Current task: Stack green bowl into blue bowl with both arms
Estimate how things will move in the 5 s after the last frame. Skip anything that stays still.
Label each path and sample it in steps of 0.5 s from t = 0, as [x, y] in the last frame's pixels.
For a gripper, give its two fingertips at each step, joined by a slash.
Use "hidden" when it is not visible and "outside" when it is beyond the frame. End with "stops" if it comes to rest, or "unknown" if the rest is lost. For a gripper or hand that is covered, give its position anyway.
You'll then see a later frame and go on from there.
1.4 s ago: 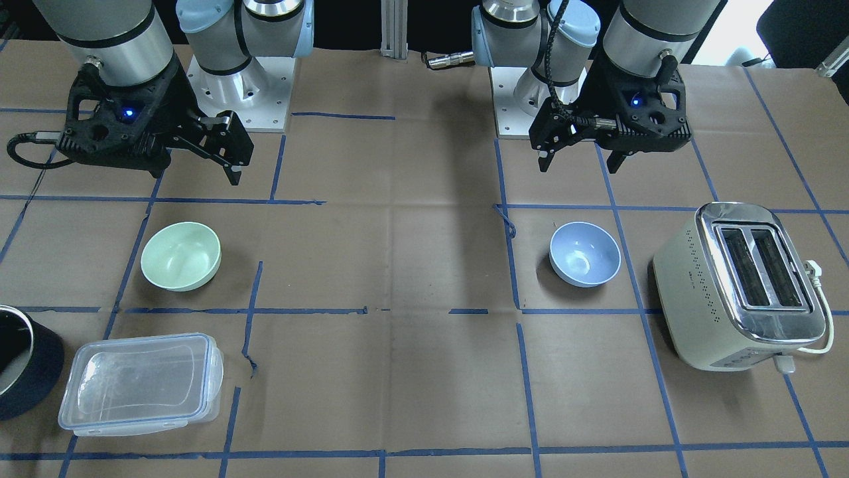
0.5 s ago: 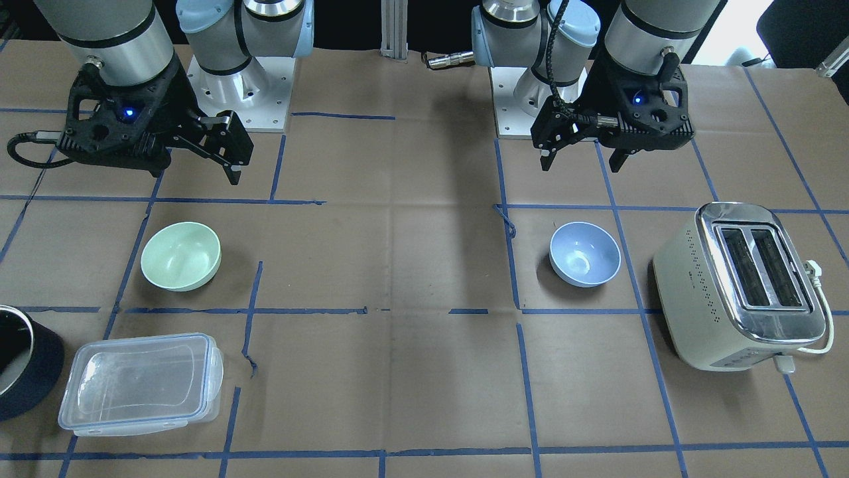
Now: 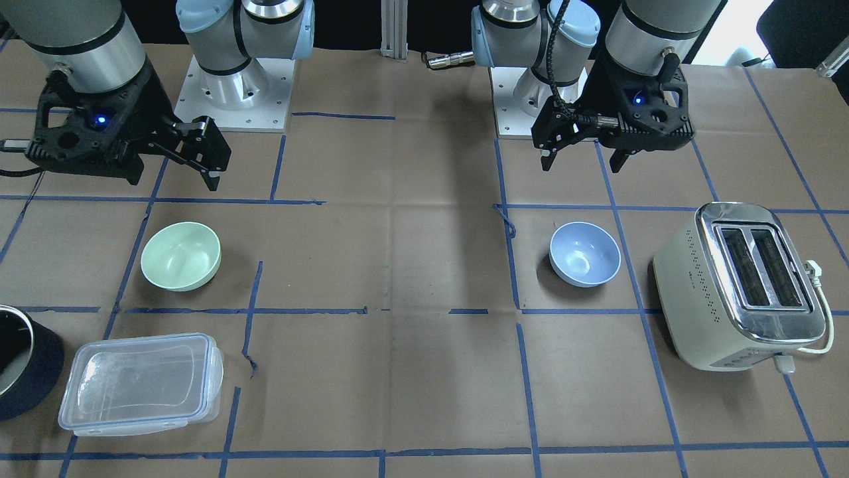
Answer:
green bowl: [180, 256] [180, 256] [180, 256] [180, 256] [180, 256] [180, 256] [181, 254] [182, 250] [183, 246] [156, 236] [130, 226]
blue bowl: [585, 254] [585, 254] [585, 254] [585, 254] [585, 254] [586, 254] [571, 264] [528, 277] [486, 291] [445, 298] [405, 305]
robot's left gripper: [609, 169]/[546, 167] [606, 180]/[547, 180] [594, 212]/[544, 209] [590, 239]/[545, 236] [573, 260]/[531, 257] [568, 264]/[536, 262] [555, 264]/[552, 264] [533, 268]/[530, 268] [451, 289]/[448, 289] [380, 300]/[377, 300] [359, 304]/[357, 303]
robot's right gripper: [212, 185]/[140, 179] [148, 190]/[74, 186] [112, 192]/[44, 189] [117, 208]/[55, 206] [157, 233]/[102, 232] [176, 241]/[126, 240] [170, 245]/[121, 244] [170, 245]/[129, 245] [154, 247]/[148, 247] [132, 250]/[130, 250] [91, 233]/[88, 233]

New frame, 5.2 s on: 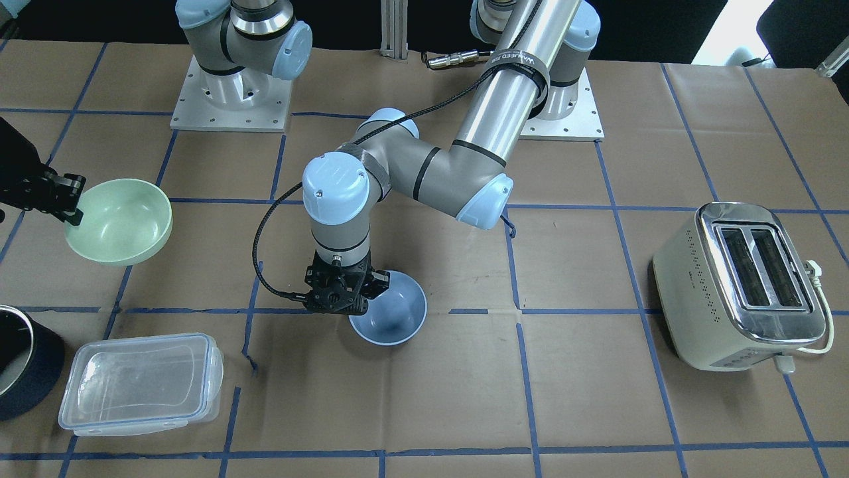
green bowl: [118, 222] [130, 218] [142, 215] [200, 225] [314, 240] [351, 257] [367, 277] [384, 296] [388, 301] stops
robot's left gripper: [355, 303]/[348, 303] [377, 294]/[332, 288] [452, 232]/[392, 228] [553, 168]/[489, 166] [588, 165]/[525, 161] stops
robot's right gripper: [79, 221]/[76, 221] [87, 210]/[84, 210] [97, 209]/[93, 209] [148, 219]/[145, 219] [272, 231]/[269, 231] [343, 240]/[340, 239] [356, 278]/[354, 278] [358, 284]/[354, 283] [369, 287]/[336, 279] [355, 251]/[296, 239] [271, 192]/[207, 185]

